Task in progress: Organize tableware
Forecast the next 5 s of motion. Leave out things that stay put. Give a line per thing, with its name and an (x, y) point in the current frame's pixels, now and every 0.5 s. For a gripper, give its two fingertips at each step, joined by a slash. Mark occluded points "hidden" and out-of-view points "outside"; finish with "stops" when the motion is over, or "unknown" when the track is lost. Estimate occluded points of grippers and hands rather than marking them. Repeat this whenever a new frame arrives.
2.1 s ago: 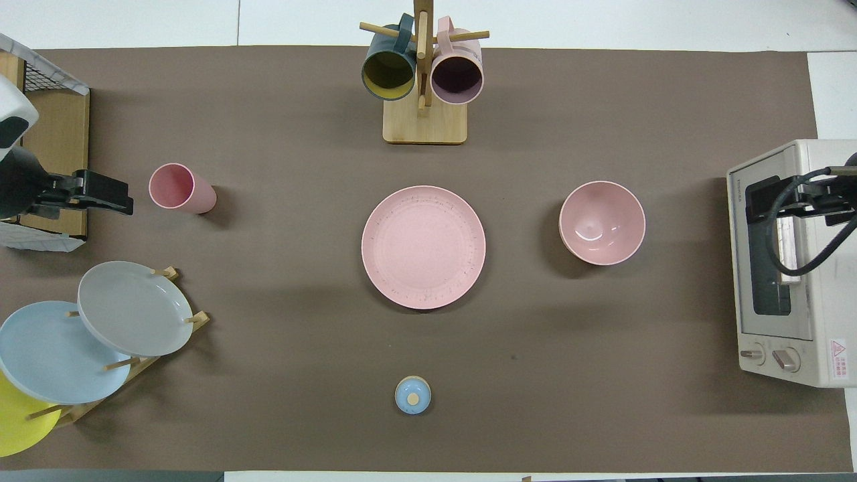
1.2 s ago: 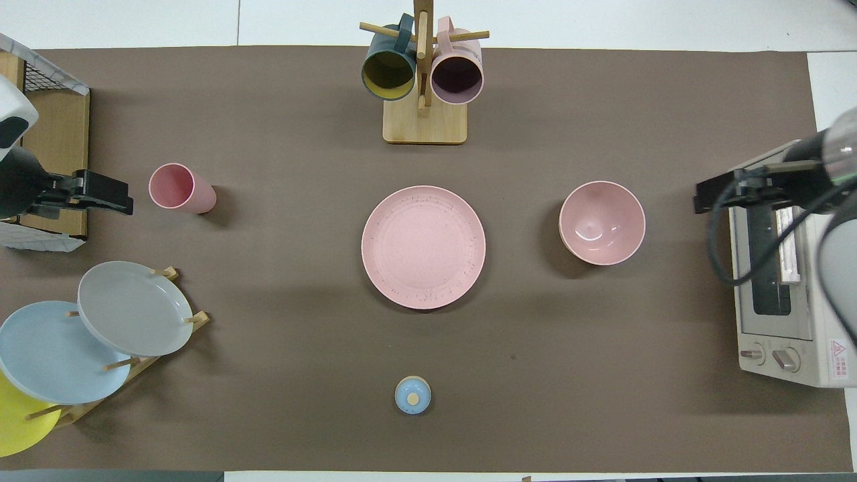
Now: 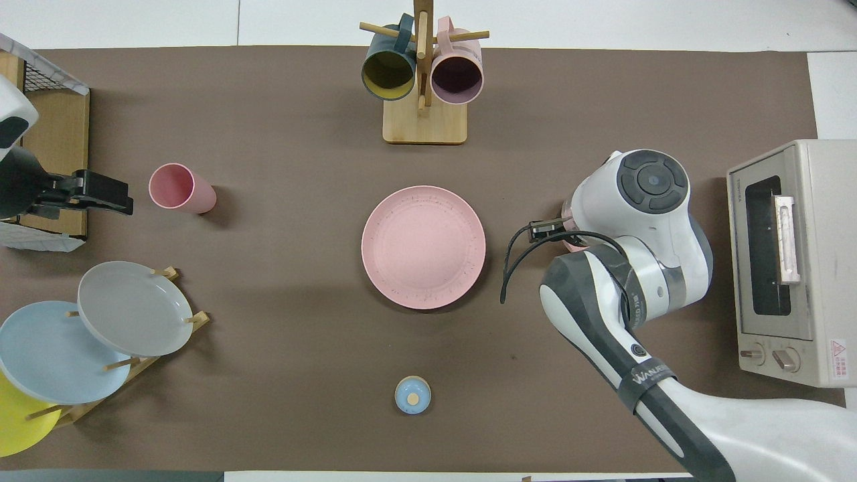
pink bowl: (603, 222) (603, 222) (603, 222) hidden (457, 235) (435, 242) (427, 247) stops
robot's left gripper: (124, 205)/(53, 209) (124, 205)/(53, 209) (124, 205)/(53, 209) (124, 205)/(53, 209) (124, 205)/(53, 209) (121, 202)/(50, 207) (167, 173)/(108, 178) (205, 162)/(154, 169) (216, 163)/(165, 172) (221, 175)/(176, 183) (196, 181)/(192, 181)
robot's right gripper: (575, 231)/(539, 236) (568, 232)/(543, 235) (558, 230)/(555, 230) (480, 226)/(477, 226) (385, 234)/(382, 234) (387, 243)/(384, 243) (391, 246)/(382, 245) (482, 192)/(428, 188) (694, 169)/(625, 175) (794, 212)/(720, 219) (819, 227)/(749, 235)

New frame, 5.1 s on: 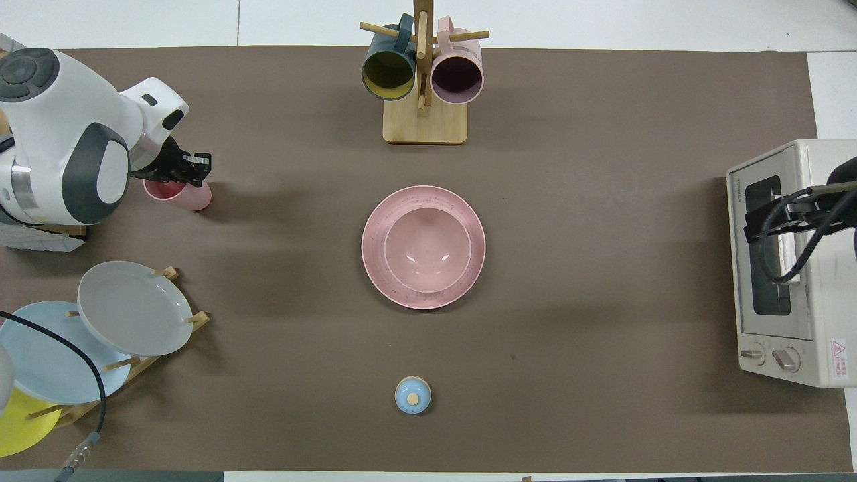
pink cup: (177, 186) (226, 183) (274, 185) hidden hidden hidden hidden hidden (427, 244) stops
robot's left gripper: (194, 180)/(192, 180) (198, 164)/(195, 164) (380, 193)/(377, 194) (442, 217)/(439, 218) (444, 228)/(442, 228) (442, 233)/(440, 233) (443, 236)/(441, 237) (454, 230)/(427, 236) (344, 189)/(278, 204) (130, 213)/(53, 218) (131, 232)/(56, 236)
robot's right gripper: (820, 227)/(751, 235) (825, 224)/(754, 232) (843, 227)/(772, 232) (841, 223)/(769, 229) (826, 221)/(755, 230) stops

